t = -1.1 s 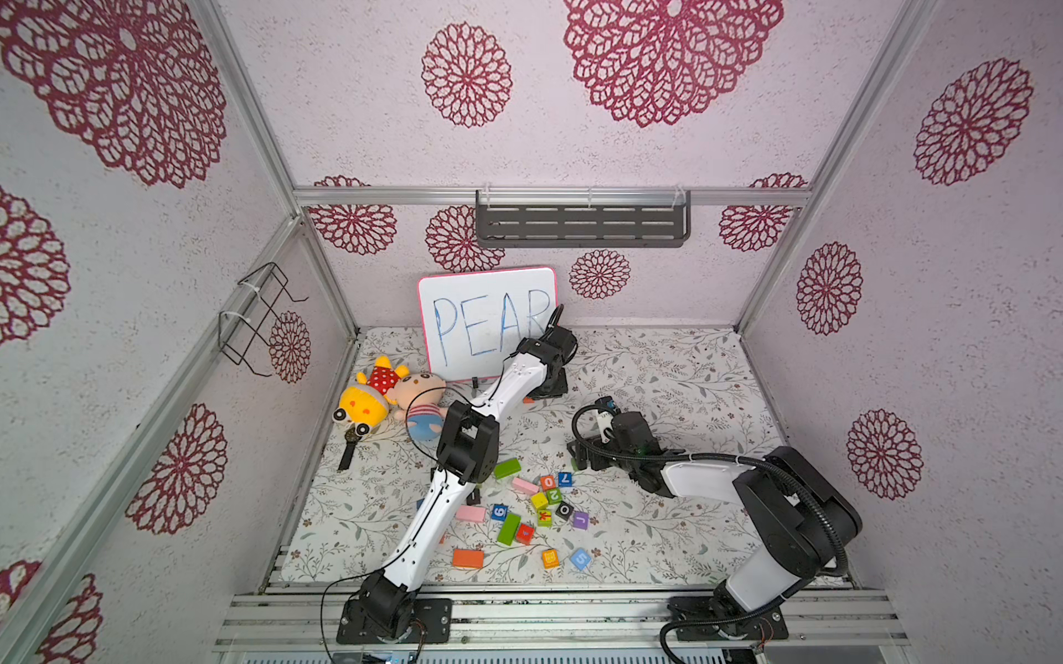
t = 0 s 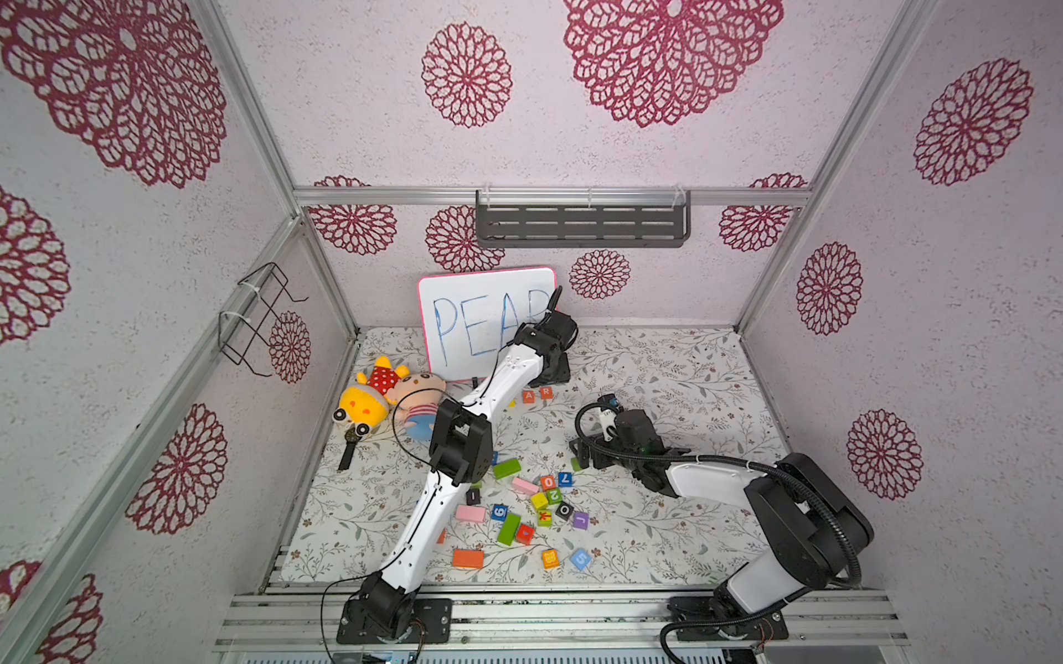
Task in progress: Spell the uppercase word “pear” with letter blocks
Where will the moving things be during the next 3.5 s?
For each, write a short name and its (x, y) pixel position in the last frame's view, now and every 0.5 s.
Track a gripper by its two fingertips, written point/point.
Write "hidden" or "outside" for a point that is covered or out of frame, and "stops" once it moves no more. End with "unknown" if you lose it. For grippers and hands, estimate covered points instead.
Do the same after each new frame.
robot's left gripper: (540, 379)/(559, 376) (496, 386)/(523, 381) (423, 424)/(459, 417) (382, 443)/(416, 438) (372, 425)/(405, 415) (378, 413)/(412, 407) (366, 409)/(407, 400) (366, 410)/(407, 400)
robot's right gripper: (571, 444)/(604, 436) (614, 422)/(656, 415) (645, 421)/(688, 415) (688, 422)/(734, 427) stops

